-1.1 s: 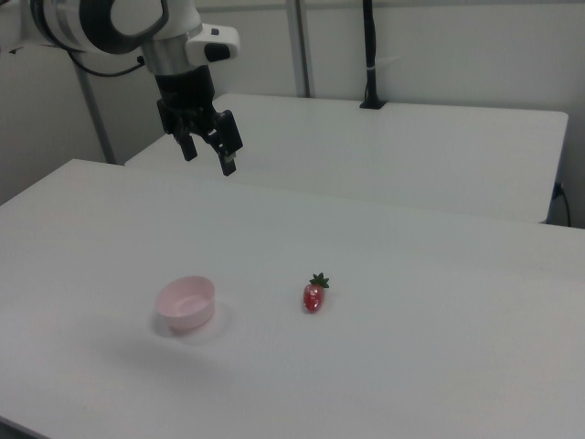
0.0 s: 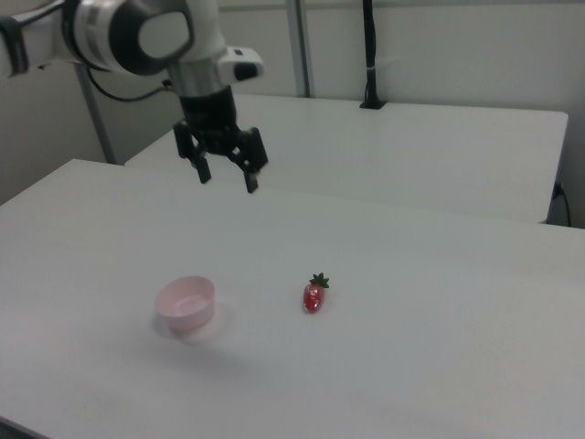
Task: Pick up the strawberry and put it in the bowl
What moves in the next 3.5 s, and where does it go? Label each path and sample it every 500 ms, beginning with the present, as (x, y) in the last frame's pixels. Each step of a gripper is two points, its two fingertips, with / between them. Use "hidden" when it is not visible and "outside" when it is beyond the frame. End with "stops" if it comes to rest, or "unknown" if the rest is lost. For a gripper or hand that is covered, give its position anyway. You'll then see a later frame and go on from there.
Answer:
red strawberry: (314, 294) (314, 294) (313, 294) (311, 293) (268, 263) (231, 249) (217, 271) (203, 293)
gripper: (253, 190)/(210, 182) (309, 251)/(267, 243) (334, 298)/(295, 290) (329, 300)/(304, 295) (307, 279)/(291, 275) (220, 245)/(204, 242) (204, 284)/(188, 282) (206, 288)/(176, 286)

